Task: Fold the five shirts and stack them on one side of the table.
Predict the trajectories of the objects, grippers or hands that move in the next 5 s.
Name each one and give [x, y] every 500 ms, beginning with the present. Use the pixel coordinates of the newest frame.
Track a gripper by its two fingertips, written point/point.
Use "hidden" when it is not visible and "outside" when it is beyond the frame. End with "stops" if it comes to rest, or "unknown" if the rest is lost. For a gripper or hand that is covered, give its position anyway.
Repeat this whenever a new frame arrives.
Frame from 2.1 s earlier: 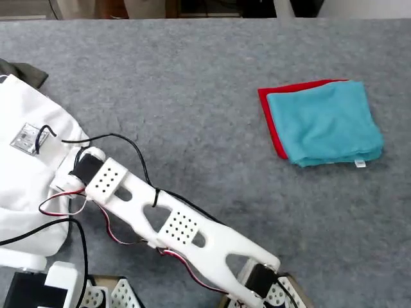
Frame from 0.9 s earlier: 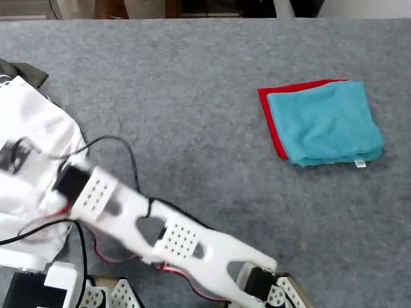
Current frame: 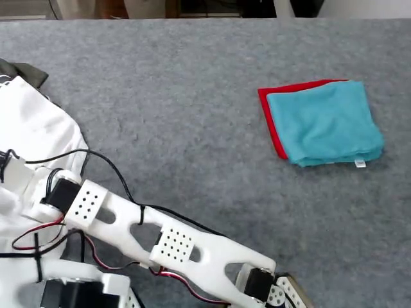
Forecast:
white printed T-shirt: [24, 171] [24, 170] [30, 169] [58, 166] [106, 159] [104, 155] [109, 154] stops
left gripper: outside outside outside outside outside [21, 139]/[30, 137] [27, 149]/[35, 147] [27, 149]/[35, 147] [24, 150]/[32, 148] stops
right gripper: [31, 200]/[35, 191] [36, 194]/[40, 186] [46, 180]/[50, 173] [78, 135]/[85, 127] [150, 64]/[161, 56] [148, 104]/[155, 99] [158, 104]/[173, 95] [172, 103]/[190, 94] [162, 138]/[176, 124] [149, 182]/[158, 164] [142, 195]/[150, 178]

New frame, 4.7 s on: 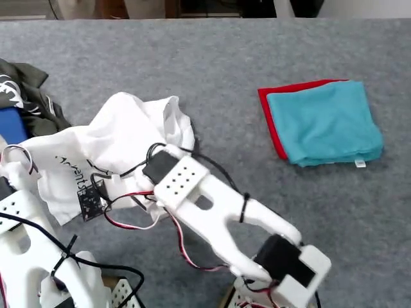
white printed T-shirt: [109, 154] [108, 155] [108, 155] [108, 155] [106, 154] [104, 155] [107, 155] [110, 155] [108, 155] [122, 149] [182, 148]
left gripper: [22, 150]/[31, 148] [21, 151]/[29, 149] [19, 152]/[28, 150] [19, 152]/[28, 150] [19, 152]/[28, 150] [16, 153]/[24, 152] [12, 155]/[20, 153] [7, 155]/[16, 153] [4, 154]/[13, 152] outside outside
right gripper: [143, 198]/[150, 180] [141, 194]/[150, 178] [139, 190]/[148, 175] [137, 184]/[146, 170] [140, 164]/[146, 155] [141, 150]/[146, 143] [159, 137]/[164, 130] [174, 126]/[180, 119] [187, 113]/[193, 105] [214, 71]/[223, 59] [297, 24]/[316, 6]

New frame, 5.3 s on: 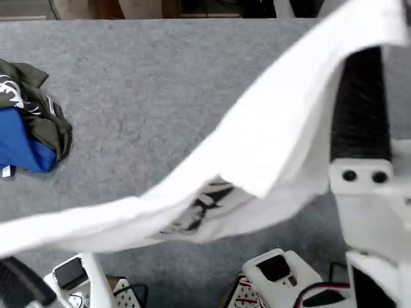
white printed T-shirt: [228, 159] [215, 160] [203, 160] [195, 162] [209, 170] [223, 178] [210, 166] [181, 140] [200, 182] [136, 144] [134, 132]
left gripper: [0, 250]/[0, 243] [0, 226]/[0, 219] [0, 202]/[0, 196] [0, 186]/[0, 181] [0, 204]/[0, 198] [0, 221]/[0, 215] [0, 212]/[0, 206] [0, 185]/[0, 180] [0, 212]/[0, 205] [0, 136]/[0, 132] [0, 99]/[3, 95]
right gripper: [372, 29]/[405, 6] [357, 21]/[387, 4] [341, 13]/[369, 2] [333, 11]/[359, 3] [356, 35]/[381, 21] [379, 58]/[402, 38] [356, 49]/[377, 28] [303, 19]/[320, 0] [342, 55]/[357, 27] [215, 6]/[228, 0] [193, 6]/[204, 0]

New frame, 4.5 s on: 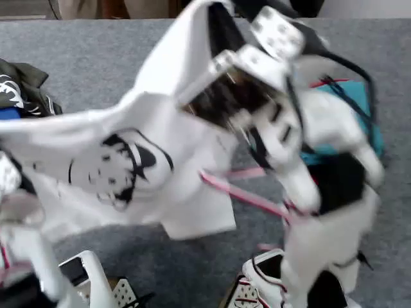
white printed T-shirt: [136, 144] [134, 132] [132, 122] [132, 123] [143, 135] [162, 154] [181, 173] [162, 139] [158, 125] [160, 130] [163, 143]
left gripper: [0, 136]/[0, 132] [0, 99]/[3, 95] [1, 72]/[7, 68] [7, 88]/[15, 84] [7, 109]/[17, 106] [3, 135]/[15, 132] [0, 160]/[13, 159] [34, 100]/[44, 98] [36, 73]/[45, 71] [49, 88]/[57, 87] [58, 119]/[66, 118]
right gripper: [215, 6]/[228, 0] [193, 6]/[204, 0] [179, 5]/[187, 0] [192, 5]/[201, 0] [217, 5]/[229, 0] [249, 4]/[266, 0] [281, 3]/[303, 0] [190, 3]/[200, 1] [194, 9]/[202, 4] [203, 32]/[212, 27] [218, 79]/[226, 74]

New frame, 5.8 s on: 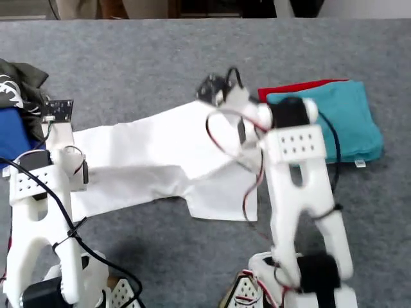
white printed T-shirt: [168, 163] [168, 165] [168, 165] [169, 165] [170, 166] [170, 166] [170, 166] [166, 165] [163, 164] [160, 164] [158, 163]
left gripper: [73, 169]/[82, 169] [79, 182]/[87, 182] [80, 186]/[89, 186] [76, 196]/[92, 196] [71, 189]/[91, 190] [67, 171]/[87, 172] [62, 153]/[83, 155] [56, 147]/[76, 148] [49, 145]/[68, 143] [43, 153]/[62, 150] [40, 169]/[59, 167]
right gripper: [240, 154]/[248, 150] [245, 191]/[253, 187] [243, 203]/[252, 198] [249, 203]/[263, 195] [251, 192]/[268, 182] [250, 174]/[268, 164] [249, 156]/[268, 146] [244, 139]/[262, 131] [237, 123]/[253, 116] [226, 114]/[242, 107] [219, 115]/[236, 108]

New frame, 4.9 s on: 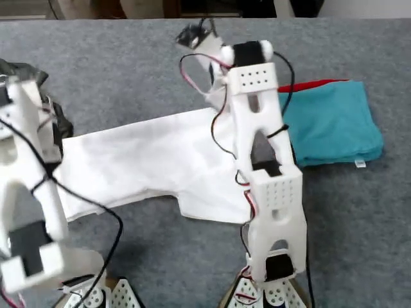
left gripper: [39, 160]/[58, 158] [46, 204]/[64, 204] [33, 210]/[51, 210] [59, 205]/[78, 208] [69, 226]/[87, 234] [68, 222]/[86, 227] [68, 194]/[87, 195] [57, 201]/[75, 202] [56, 193]/[76, 193] [49, 201]/[71, 200] [42, 213]/[64, 212]
right gripper: [216, 108]/[232, 100] [232, 142]/[248, 137] [244, 142]/[259, 139] [243, 142]/[259, 137] [249, 190]/[266, 187] [267, 195]/[283, 196] [243, 182]/[259, 175] [256, 185]/[271, 185] [241, 191]/[255, 184] [218, 213]/[228, 197] [208, 215]/[218, 199]

